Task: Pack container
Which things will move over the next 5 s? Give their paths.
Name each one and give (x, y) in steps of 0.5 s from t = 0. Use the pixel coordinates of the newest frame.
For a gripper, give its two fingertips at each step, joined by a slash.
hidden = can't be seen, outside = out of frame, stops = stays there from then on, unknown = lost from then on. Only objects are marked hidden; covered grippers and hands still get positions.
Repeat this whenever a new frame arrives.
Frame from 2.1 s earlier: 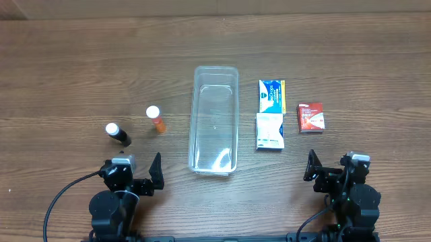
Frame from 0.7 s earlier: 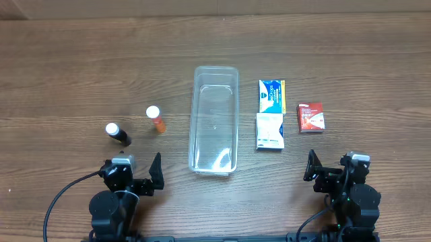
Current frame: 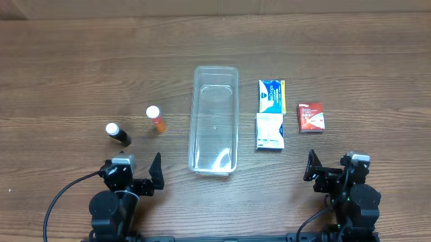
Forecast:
blue and yellow VapoDrops box: (272, 97) (272, 97) (272, 97) (272, 97) (272, 97) (272, 97) (258, 92) (238, 84) (216, 90) (213, 103) (211, 108)
white and blue box: (270, 131) (270, 131) (270, 131) (270, 131) (270, 131) (270, 131) (270, 134) (271, 138) stops
robot's right gripper: (312, 152)/(345, 155) (305, 142)/(337, 137) (307, 83)/(339, 87) (264, 69)/(295, 74) (263, 90)/(292, 95) (259, 95)/(287, 100) (266, 103)/(287, 106) (253, 80)/(278, 80) (204, 90)/(227, 91) (198, 93)/(226, 96) (206, 94)/(237, 94)

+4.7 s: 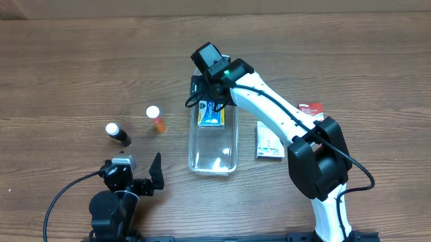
white and blue box: (271, 140) (271, 140) (271, 140) (274, 140) (269, 128) (246, 114) (228, 128) (210, 142) stops
robot's right gripper: (197, 93)/(226, 96) (220, 78)/(256, 80) (269, 117)/(303, 121) (256, 145)/(286, 146) (267, 128)/(291, 129) (214, 122)/(239, 119) (199, 136)/(223, 135) (199, 143)/(225, 143) (196, 122)/(229, 122) (292, 77)/(325, 86) (301, 104)/(332, 106)

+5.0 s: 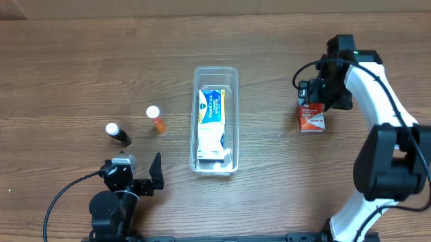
small red box: (311, 118) (311, 118) (312, 118) (312, 122) (267, 88) (245, 89) (223, 90) (209, 92) stops
robot's left gripper: (124, 153)/(158, 155) (124, 153)/(158, 155) (124, 153)/(158, 155) (124, 153)/(158, 155) (124, 153)/(158, 155) (124, 153)/(158, 155) (124, 153)/(158, 155) (124, 153)/(158, 155) (124, 152)/(158, 153) (77, 139)/(118, 127) (81, 121)/(120, 107)
robot's right gripper: (301, 104)/(332, 106) (301, 115)/(324, 118) (301, 113)/(324, 118) (303, 119)/(321, 124) (249, 83)/(271, 81) (207, 94)/(226, 93) (198, 92)/(223, 91) (225, 70)/(262, 67) (340, 59)/(377, 79) (338, 62)/(376, 82) (338, 63)/(375, 82)

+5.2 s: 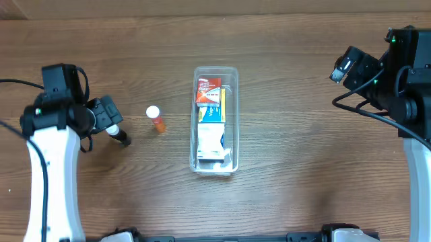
dark bottle with white cap: (119, 134) (119, 134) (117, 127) (117, 106) hidden hidden hidden hidden hidden (231, 154) (232, 152)
robot's left gripper: (80, 133)/(113, 114) (107, 138)/(125, 129) (112, 135)/(118, 132) (149, 96)/(157, 96) (228, 131)/(234, 132) (226, 144)/(233, 146) (230, 155)/(237, 156) (230, 159)/(237, 161) (227, 144)/(236, 148) (230, 146)/(239, 153) (224, 136)/(239, 147)

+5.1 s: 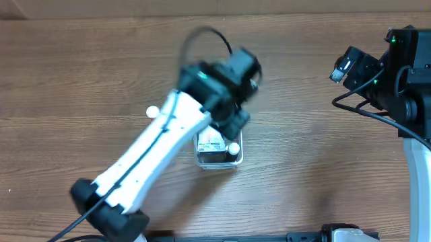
orange tube with white cap: (156, 120) (156, 120) (156, 120) (156, 120) (172, 113) (187, 106) hidden hidden hidden hidden hidden
robot's left gripper: (220, 123)/(238, 135) (125, 96)/(156, 94) (140, 117)/(165, 116) (146, 114)/(167, 114) (151, 118)/(160, 118) (164, 96)/(172, 98) (215, 130)/(223, 134) (214, 150)/(221, 154) (210, 153)/(227, 161) (168, 110)/(210, 121) (107, 119)/(158, 120)

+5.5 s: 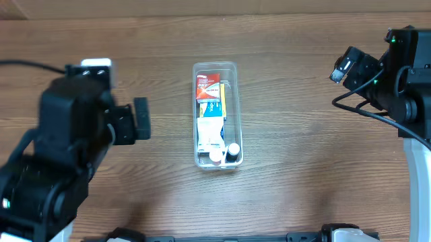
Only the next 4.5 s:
robot's left gripper: (95, 103)/(145, 101) (112, 141)/(150, 141) (128, 156)/(162, 159) stops
robot's right gripper: (338, 63)/(375, 82) (338, 63)/(375, 82) (338, 63)/(375, 82) (338, 63)/(375, 82) (338, 63)/(375, 82) (339, 90)/(383, 95) (308, 152)/(343, 151) (304, 151)/(337, 149) stops

